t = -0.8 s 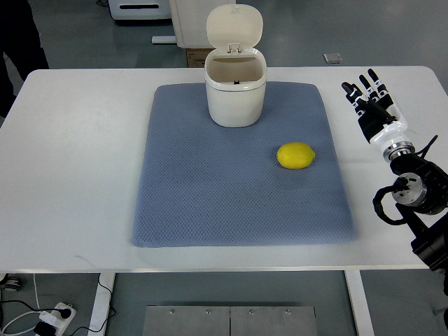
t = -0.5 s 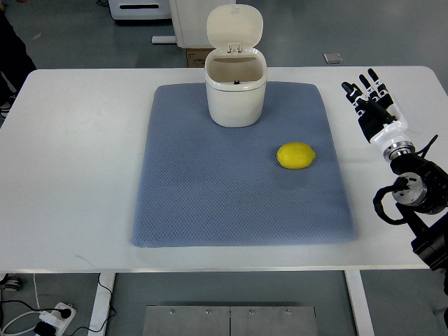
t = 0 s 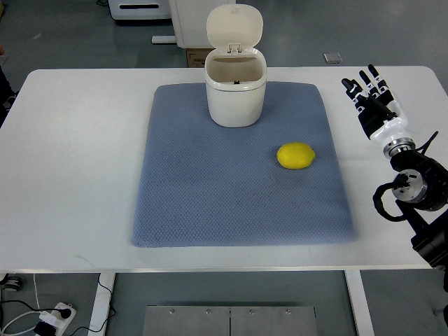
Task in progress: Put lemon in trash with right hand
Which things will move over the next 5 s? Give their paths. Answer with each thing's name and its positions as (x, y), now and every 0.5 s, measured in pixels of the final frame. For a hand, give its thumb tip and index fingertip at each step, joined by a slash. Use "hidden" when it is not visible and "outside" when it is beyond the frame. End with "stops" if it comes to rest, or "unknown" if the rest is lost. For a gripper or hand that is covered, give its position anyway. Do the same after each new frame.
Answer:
yellow lemon: (296, 155) (296, 155) (296, 155) (296, 155) (296, 155) (296, 155) (296, 155) (296, 155) (298, 153) (306, 117) (303, 79)
black and white robot hand: (343, 81)/(370, 66) (343, 72)/(370, 57) (338, 82)/(363, 57) (322, 99)/(345, 53) (299, 135)/(309, 79) (290, 158)/(292, 98) (291, 167)/(290, 109) (293, 174)/(289, 125) (297, 167)/(290, 138) (303, 133)/(299, 102) (300, 95)/(297, 63)

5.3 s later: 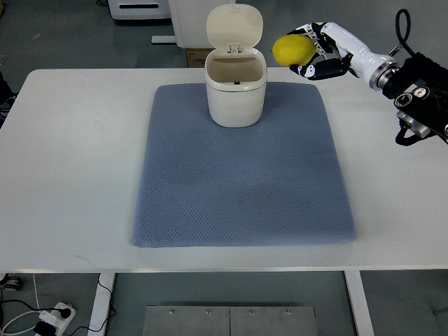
yellow lemon: (294, 50) (269, 46) (244, 45) (239, 51) (244, 57) (244, 60) hidden hidden hidden hidden hidden
black and white robot hand: (290, 67)/(288, 34) (267, 62)/(262, 31) (243, 62)/(237, 30) (239, 67)/(233, 35) (244, 72)/(238, 41) (251, 76)/(245, 40) (264, 79)/(257, 32) (279, 59)/(286, 14) (310, 39)/(334, 11) (323, 43)/(353, 25) (320, 57)/(348, 43)

